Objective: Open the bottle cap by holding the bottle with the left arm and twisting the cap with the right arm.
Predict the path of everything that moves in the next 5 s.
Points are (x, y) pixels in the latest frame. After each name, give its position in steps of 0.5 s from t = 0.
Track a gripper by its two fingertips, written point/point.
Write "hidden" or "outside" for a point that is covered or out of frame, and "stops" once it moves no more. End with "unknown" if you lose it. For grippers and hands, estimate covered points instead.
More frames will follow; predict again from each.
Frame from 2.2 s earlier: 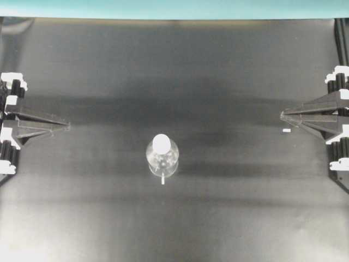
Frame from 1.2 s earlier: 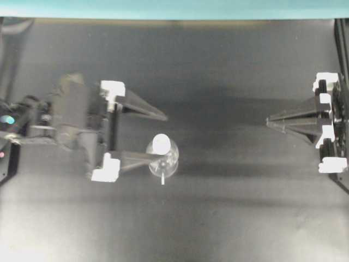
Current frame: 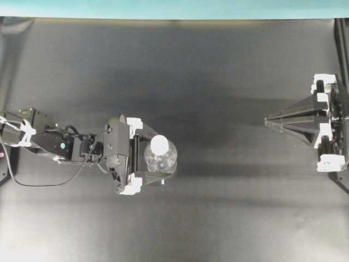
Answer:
robot's left gripper: (178, 145)/(176, 180) (176, 149)/(174, 177) (175, 149)/(174, 178) (175, 149)/(173, 178) stops
robot's right gripper: (272, 124)/(271, 119) (271, 128)/(271, 123) (271, 147)/(273, 125) (212, 153)/(231, 123) (151, 153)/(183, 132) (144, 157)/(175, 136) (151, 151)/(168, 139) (156, 153)/(166, 135) (163, 152)/(159, 132) (165, 154)/(156, 135) (165, 155)/(157, 136)

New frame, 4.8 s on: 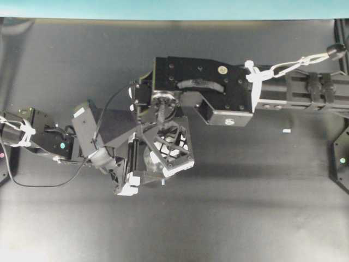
robot's right gripper: (165, 155)/(157, 135) (167, 163)/(153, 126) (164, 153)/(167, 111) (144, 144)/(177, 117) (146, 154)/(176, 130) (153, 153)/(170, 139) (155, 154)/(169, 138) (165, 156)/(165, 136) (168, 157)/(161, 137) (173, 157)/(164, 138) (173, 157)/(165, 137)

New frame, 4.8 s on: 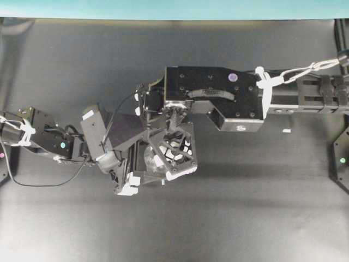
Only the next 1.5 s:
robot's right gripper: (173, 157)/(165, 138) (174, 161)/(164, 133) (181, 165)/(173, 126) (199, 163)/(196, 123)

